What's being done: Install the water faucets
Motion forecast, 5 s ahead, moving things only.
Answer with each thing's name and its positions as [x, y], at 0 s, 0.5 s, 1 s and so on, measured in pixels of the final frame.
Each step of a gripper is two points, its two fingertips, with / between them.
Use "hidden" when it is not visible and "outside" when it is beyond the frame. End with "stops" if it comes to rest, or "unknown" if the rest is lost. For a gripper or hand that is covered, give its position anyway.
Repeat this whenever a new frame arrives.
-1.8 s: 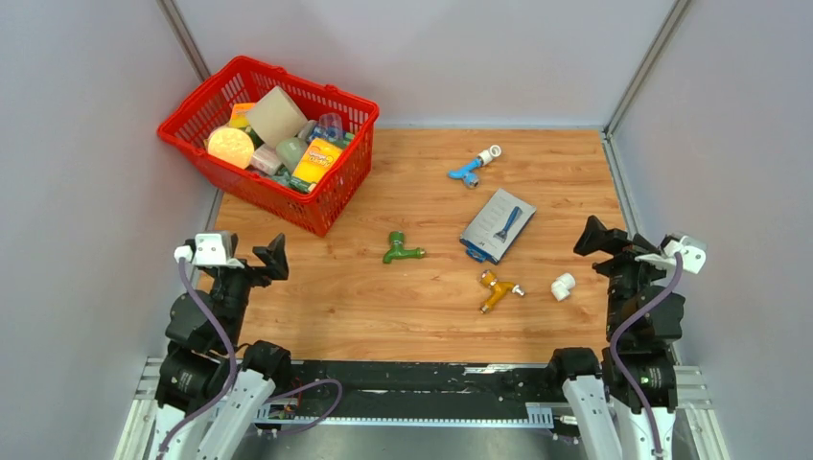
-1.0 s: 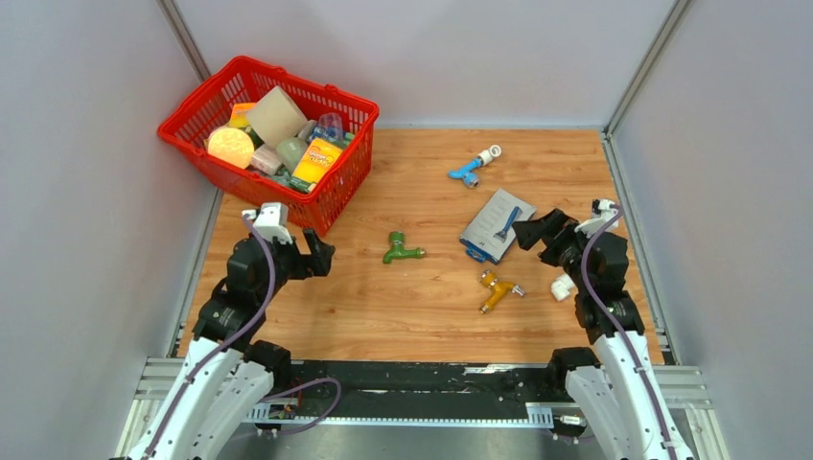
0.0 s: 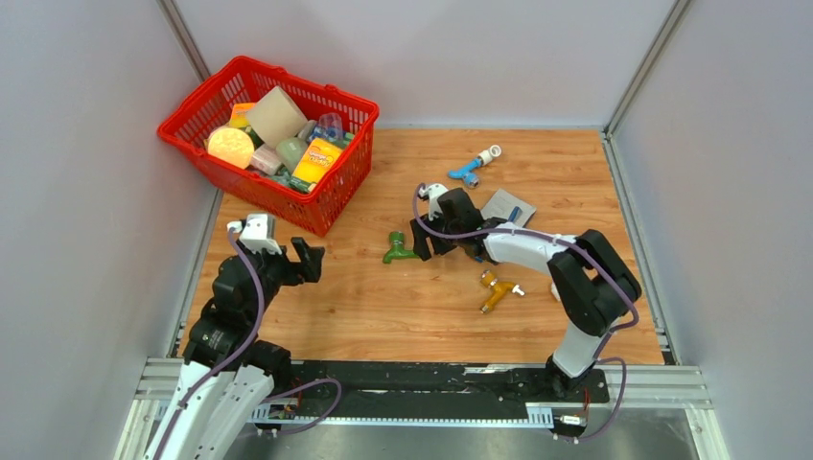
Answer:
green faucet: [401, 249] [397, 248] [396, 256] [386, 257] [376, 249] [372, 248] [371, 248] [364, 246] [347, 247] [326, 251] [317, 252]
robot's left gripper: [287, 247]/[322, 248] [289, 252]/[323, 252] [306, 257]/[337, 259] [343, 255]/[365, 258] [367, 251]/[381, 253] [377, 256]/[386, 258] [381, 257]/[385, 259] [375, 256]/[380, 257] [354, 251]/[360, 252] [332, 255]/[340, 257] [322, 256]/[331, 259]
robot's right gripper: [414, 251]/[434, 240] [407, 263]/[418, 248] [408, 261]/[410, 258] [403, 271]/[406, 263] [391, 267]/[394, 259] [386, 265]/[391, 257] [386, 265]/[390, 257] [384, 270]/[396, 248] [452, 234]/[486, 220] [554, 247]/[583, 268] [548, 271]/[569, 290]

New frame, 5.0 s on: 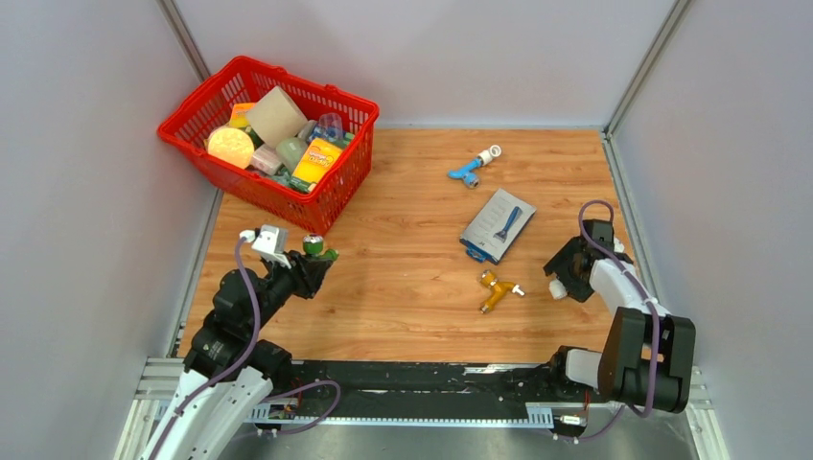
white elbow pipe fitting: [560, 286] [514, 272] [504, 272] [500, 273] [503, 274] hidden [457, 252] [418, 258] [395, 273] [392, 283] [392, 283]
yellow faucet: [499, 291] [498, 292] [490, 297] [484, 300] stops
robot's right gripper: [547, 274]/[566, 291] [505, 265]/[517, 273] [466, 270]/[478, 276] [497, 260]/[523, 272] [492, 270]/[514, 273] [487, 278]/[505, 277] [466, 268]/[477, 269] [404, 258]/[409, 261] [384, 276]/[387, 281] [384, 288]/[387, 294] [384, 287]/[390, 297]

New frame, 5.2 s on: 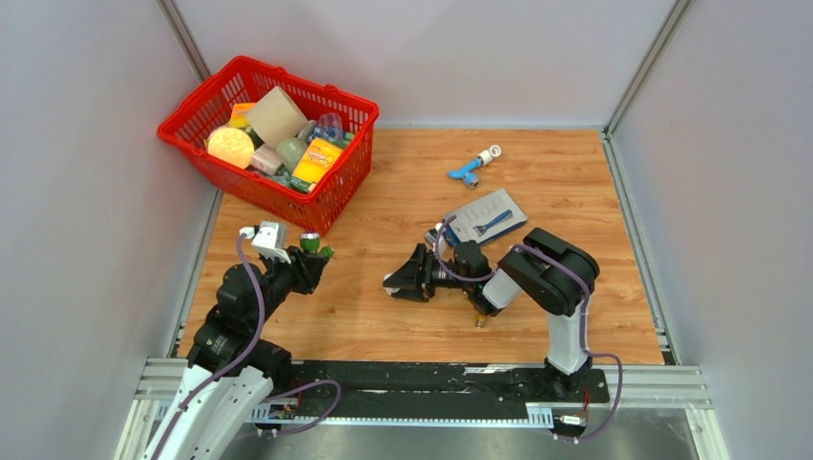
green faucet: [313, 250] [313, 250] [312, 250] [311, 249] [304, 247] [299, 245] [297, 245] [311, 242] [340, 221] [357, 169] [362, 163]
white elbow pipe fitting: [393, 282] [399, 274] [399, 274] [399, 274] [399, 274] [399, 274] hidden hidden [412, 221] [444, 173] [446, 176]
robot's left gripper: [317, 254]/[327, 256] [317, 254]/[326, 255] [317, 254]/[326, 255] [316, 254]/[326, 255] [310, 250]/[319, 252] [302, 247]/[312, 249] [303, 247]/[312, 249] [316, 248]/[325, 251] [351, 230]/[358, 232] [370, 175]/[374, 175] [376, 164]/[376, 162]
robot's right gripper: [383, 283]/[391, 292] [387, 272]/[408, 276] [405, 276]/[433, 273] [413, 253]/[442, 238] [382, 280]/[396, 251] [393, 288]/[401, 264] [396, 283]/[399, 271] [400, 271]/[405, 260] [412, 228]/[418, 215] [435, 181]/[443, 167] [434, 182]/[438, 164]

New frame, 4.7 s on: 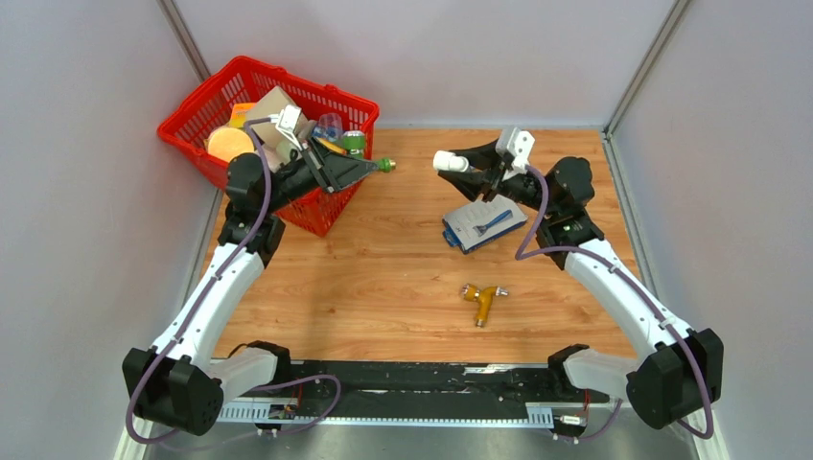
green faucet: [360, 159] [365, 166] [376, 180] [381, 187] [380, 188] [380, 187] [378, 187] [376, 187] [374, 188] [372, 191] [371, 194]
white elbow pipe fitting: [450, 163] [443, 185] [441, 195] [439, 201] [437, 202] [435, 200] [433, 199] stops
robot's left gripper: [374, 163]/[376, 163] [381, 173]/[379, 170] [396, 186]/[392, 184] [399, 194]/[395, 191] [400, 195]/[398, 193] [400, 195]/[398, 194] [399, 190]/[397, 189] [398, 189]/[395, 190] [397, 191]/[395, 194] [396, 195]/[395, 200] [396, 200]/[395, 206]
robot's right gripper: [440, 170]/[447, 155] [433, 194]/[436, 175] [430, 202]/[433, 182] [430, 209]/[431, 190] [428, 209]/[429, 190] [425, 208]/[425, 189] [422, 206]/[422, 187] stops

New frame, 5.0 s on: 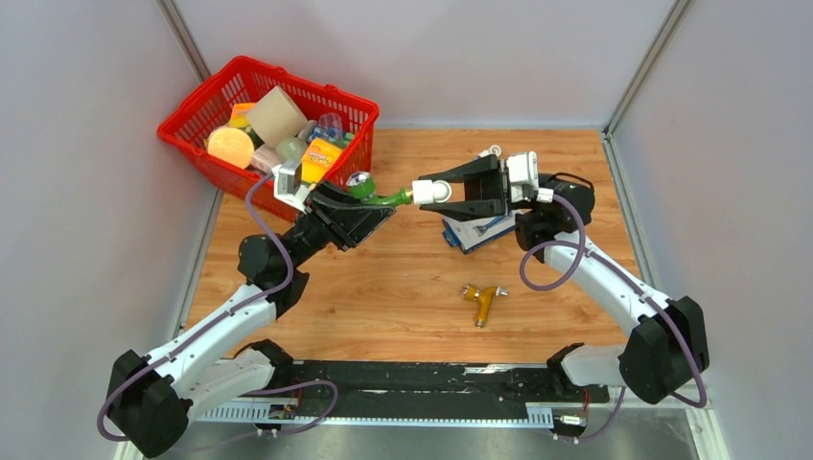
white elbow pipe fitting: [432, 192] [431, 196] [431, 209] [432, 219] [425, 219] [423, 213] stops
robot's right gripper: [421, 203]/[420, 182] [423, 203]/[422, 183] [422, 218]/[420, 197] [424, 226]/[424, 206] [414, 227]/[414, 207] [412, 221]/[413, 202] [413, 220]/[413, 201] [412, 210]/[414, 190] [416, 216]/[416, 196] stops

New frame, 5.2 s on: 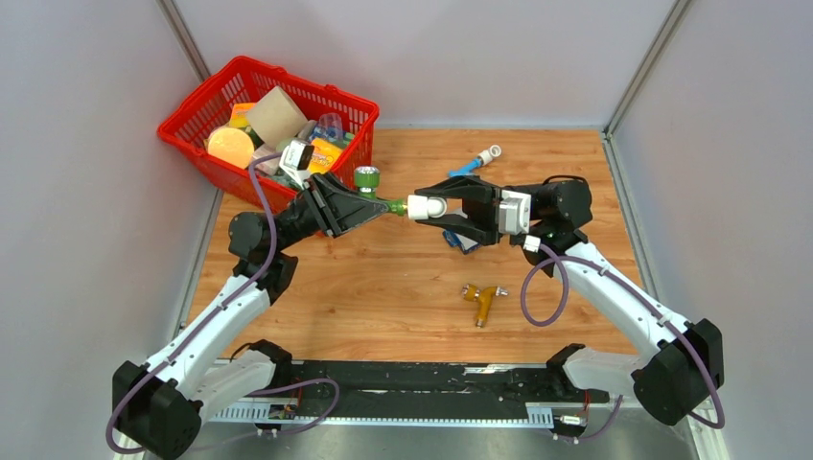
green faucet: [372, 196] [371, 194] [370, 192] [368, 190] [367, 188] [366, 187] [369, 193] [370, 205] [370, 220] [369, 229] [375, 228]
white elbow pipe fitting: [427, 207] [427, 205] [427, 203] [425, 200] [424, 196] [423, 193] [422, 197] [417, 202] [410, 209] stops
robot's left gripper: [392, 203]/[389, 204] [392, 201]/[389, 203] [391, 199]/[388, 203] [391, 198]/[388, 202] [390, 196]/[388, 201] [389, 193]/[388, 200] [389, 196]/[390, 205] [388, 206]/[391, 218] [378, 210]/[383, 222] stops
robot's right gripper: [416, 217]/[416, 197] [415, 215]/[415, 195] [415, 214]/[415, 193] [415, 211]/[414, 191] [413, 208]/[412, 189] [412, 203]/[410, 188] [412, 203]/[410, 193] [410, 206]/[407, 203] [400, 206]/[399, 210] [395, 210]/[396, 217] [396, 204]/[399, 218]

